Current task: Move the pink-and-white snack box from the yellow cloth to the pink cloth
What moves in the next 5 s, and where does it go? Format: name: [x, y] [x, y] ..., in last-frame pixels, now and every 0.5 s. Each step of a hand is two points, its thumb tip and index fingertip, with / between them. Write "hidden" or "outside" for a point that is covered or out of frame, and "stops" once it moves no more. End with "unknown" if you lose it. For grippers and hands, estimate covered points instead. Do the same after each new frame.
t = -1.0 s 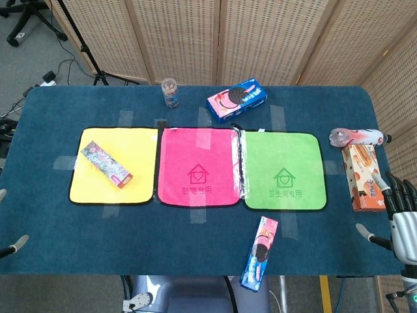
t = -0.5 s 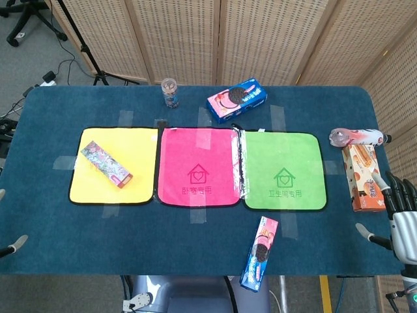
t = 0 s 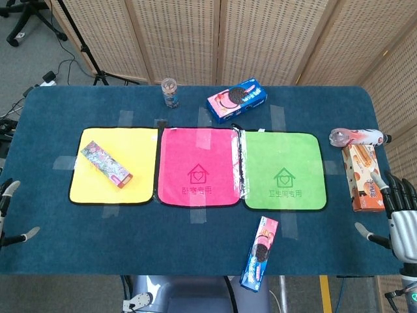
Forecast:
pink-and-white snack box: [106, 164] [106, 164] [106, 164] [108, 163] [118, 162] [139, 164] [163, 164] [187, 167] [197, 169] [201, 170] [201, 170]
left robot hand: [38, 228]/[19, 183] [51, 193]/[46, 164] [61, 166]/[60, 145] [82, 159]/[79, 142] [105, 156]/[101, 138] [134, 159]/[130, 138] [160, 160]/[155, 138] [185, 162]/[180, 141] [193, 160]/[189, 140] [183, 153]/[175, 127] [133, 165]/[116, 119]
right robot hand: [356, 224]/[371, 173] [357, 223]/[373, 172] [358, 221]/[373, 170] [358, 220]/[374, 170] [360, 220]/[376, 168] [360, 219]/[378, 168] [362, 218]/[380, 167] [365, 216]/[384, 166] [367, 215]/[387, 165] [366, 216]/[385, 165] [361, 218]/[378, 167]

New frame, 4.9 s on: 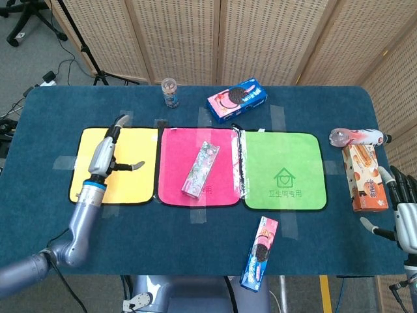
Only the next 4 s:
pink-and-white snack box: [201, 170] [201, 170] [201, 170] [201, 170] [201, 170] [208, 168] [240, 162] [274, 159] [282, 160]
left robot hand: [144, 162]/[128, 116] [61, 185]/[37, 138] [40, 198]/[14, 151] [32, 195]/[4, 151] [29, 194]/[0, 151] [32, 193]/[1, 149] [36, 195]/[8, 149] [41, 197]/[14, 150] [40, 201]/[15, 154]
right robot hand: [361, 218]/[379, 168] [358, 217]/[373, 166] [296, 217]/[281, 170] [221, 200]/[203, 169] [195, 193]/[176, 172] [209, 189]/[191, 174] [245, 184]/[227, 169] [282, 180]/[264, 166] [282, 174]/[262, 137]

